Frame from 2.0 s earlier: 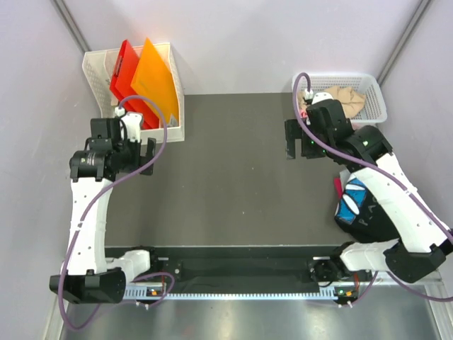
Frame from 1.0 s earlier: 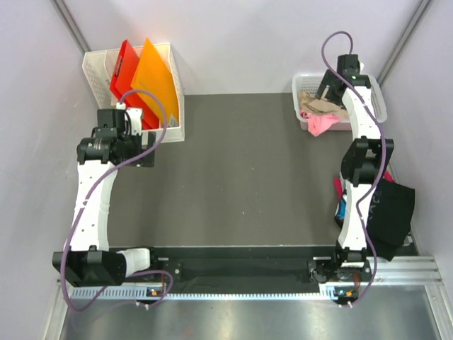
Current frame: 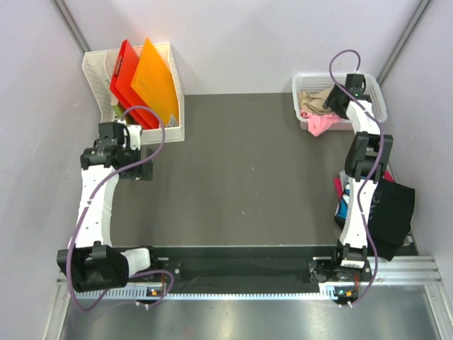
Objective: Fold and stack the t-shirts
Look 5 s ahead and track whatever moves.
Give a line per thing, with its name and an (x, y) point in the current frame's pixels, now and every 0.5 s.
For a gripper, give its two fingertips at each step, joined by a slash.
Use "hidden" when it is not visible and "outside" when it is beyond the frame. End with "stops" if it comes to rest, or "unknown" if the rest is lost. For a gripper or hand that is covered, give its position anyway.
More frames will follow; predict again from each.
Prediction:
tan t-shirt: (331, 103) (328, 99) (316, 86) (268, 122) (235, 185) (225, 214) (239, 200) stops
robot's left gripper: (124, 175)/(150, 177) (120, 179)/(147, 179) (124, 177)/(150, 177) (124, 174)/(151, 175) (125, 173)/(152, 174) (122, 170)/(149, 173) (121, 171)/(149, 175) (143, 170)/(164, 178) (175, 175)/(191, 187) (194, 179)/(210, 191) (198, 184)/(213, 193)
robot's right gripper: (325, 108)/(338, 115) (330, 110)/(331, 110) (316, 57)/(317, 57) (277, 68)/(278, 68) (213, 156)/(213, 156) (229, 181)/(229, 181) (214, 167)/(235, 158) (263, 191)/(286, 186) (271, 201)/(282, 201) (276, 194)/(285, 196) (275, 195)/(278, 195)

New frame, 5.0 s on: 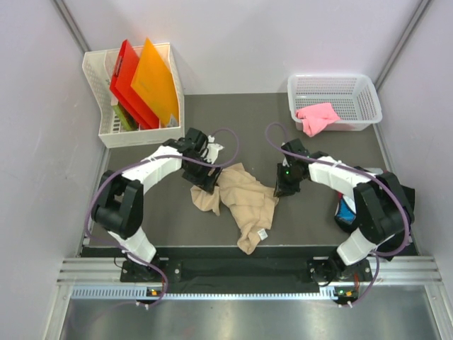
tan t-shirt: (239, 200) (239, 199) (209, 174) (146, 212) (168, 205) (232, 165) (195, 212) (202, 216) (203, 210) (202, 206) (202, 206)
robot's left gripper: (198, 184)/(213, 193) (207, 180)/(207, 181) (172, 157)/(173, 157) (134, 180)/(134, 180) (167, 166)/(167, 166) (201, 146)/(201, 146) (203, 168)/(203, 168) (210, 180)/(210, 180) (205, 152)/(205, 152) (193, 162)/(194, 162) (191, 163)/(191, 163)
robot's right gripper: (275, 195)/(278, 195) (275, 191)/(275, 191) (277, 160)/(277, 160) (300, 171)/(300, 171) (276, 190)/(276, 190) (278, 197)/(294, 195) (253, 203)/(269, 198) (248, 231)/(262, 220) (232, 236)/(246, 221) (211, 235)/(222, 220) (231, 236)/(240, 225)

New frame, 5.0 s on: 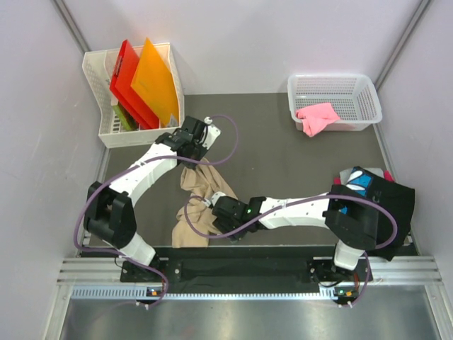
tan t-shirt: (202, 206) (200, 204) (213, 178) (202, 191) (218, 209) (225, 212) stops
robot's left gripper: (191, 163)/(191, 163) (190, 162)/(190, 162) (153, 131)/(153, 131) (129, 147)/(129, 148) (177, 192)/(177, 192) (169, 157)/(176, 169) (198, 165)/(209, 182) (194, 186)/(205, 198) (197, 189)/(207, 198) (198, 190)/(199, 192) (196, 187)/(200, 191)
robot's right gripper: (231, 236)/(240, 225) (234, 221)/(234, 221) (259, 171)/(260, 171) (285, 172)/(286, 171) (286, 158)/(286, 158) (279, 164)/(279, 164) (283, 158)/(284, 158) (280, 160)/(281, 160) (276, 162)/(276, 162) stops

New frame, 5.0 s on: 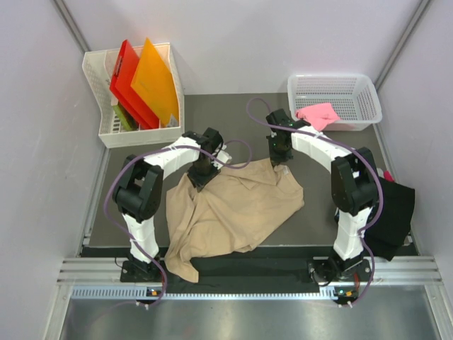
tan t-shirt: (226, 210) (226, 210) (221, 206) (218, 203) (224, 203) (230, 205) (230, 205) (230, 205) (230, 205) (229, 205) (223, 203)
robot's left gripper: (196, 187)/(200, 191) (197, 188)/(201, 192) (194, 183)/(194, 183) (155, 165)/(155, 165) (149, 172)/(151, 173) (145, 183)/(146, 183) (160, 168)/(174, 174) (171, 169)/(183, 172) (170, 168)/(179, 170) (170, 167)/(170, 167) (152, 157)/(152, 157)
robot's right gripper: (275, 165)/(275, 165) (276, 168)/(276, 168) (278, 169)/(279, 169) (278, 165)/(278, 165) (299, 155)/(299, 155) (304, 157)/(304, 157) (300, 159)/(301, 159) (300, 159)/(300, 159) (300, 160)/(300, 160) (298, 159)/(298, 159) (290, 149)/(293, 149)

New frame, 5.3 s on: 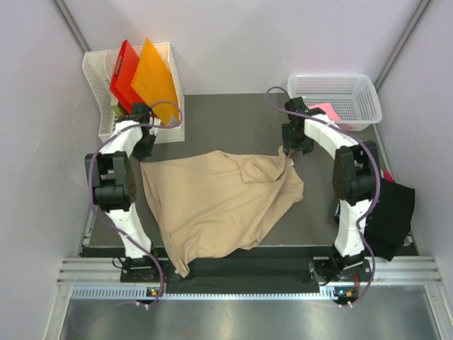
tan t-shirt: (219, 201) (209, 199) (207, 199) (207, 199) (207, 199) (207, 199) (205, 190) (202, 180) (215, 175) (218, 182) (212, 195)
robot's left gripper: (141, 161)/(141, 161) (119, 165)/(119, 165) (121, 166)/(121, 166) (120, 165)/(120, 165) (119, 165)/(119, 165) (118, 166)/(118, 166) (109, 146)/(109, 146) (99, 130)/(99, 130) (84, 118)/(84, 118) (55, 123)/(55, 123) (100, 145)/(100, 145)
robot's right gripper: (288, 154)/(303, 153) (280, 154)/(295, 152) (249, 170)/(258, 168) (252, 166)/(263, 164) (257, 159)/(264, 157) (262, 155)/(262, 155) (271, 124)/(271, 124) (294, 119)/(294, 119) (334, 119)/(334, 119) (360, 149)/(361, 149) (303, 122)/(303, 122)

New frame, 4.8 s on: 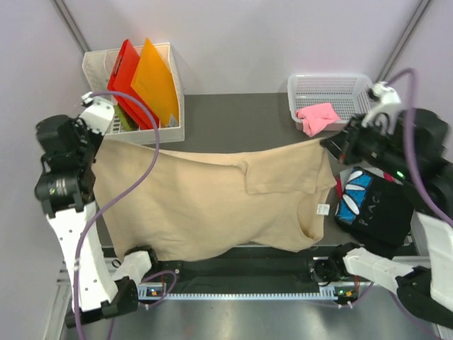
tan t-shirt: (210, 198) (211, 194) (211, 195) (214, 196) (214, 196) (214, 196) (214, 196) (214, 196) (214, 196) (213, 191) (212, 185)
robot's left gripper: (81, 136)/(81, 136) (111, 145)/(111, 145) (119, 152)/(119, 152) (121, 166)/(121, 166) (122, 169)/(122, 169) (121, 168)/(121, 168) (121, 167)/(121, 167) (120, 165)/(120, 165) (119, 165)/(119, 165) (121, 156)/(121, 156) (122, 140)/(122, 140)
robot's right gripper: (322, 138)/(322, 138) (289, 129)/(289, 129) (281, 145)/(282, 145) (264, 124)/(276, 126) (278, 144)/(289, 145) (274, 148)/(282, 149) (272, 151)/(279, 152) (273, 154)/(274, 154) (272, 143)/(272, 143) (277, 106)/(277, 106) (289, 110)/(289, 110)

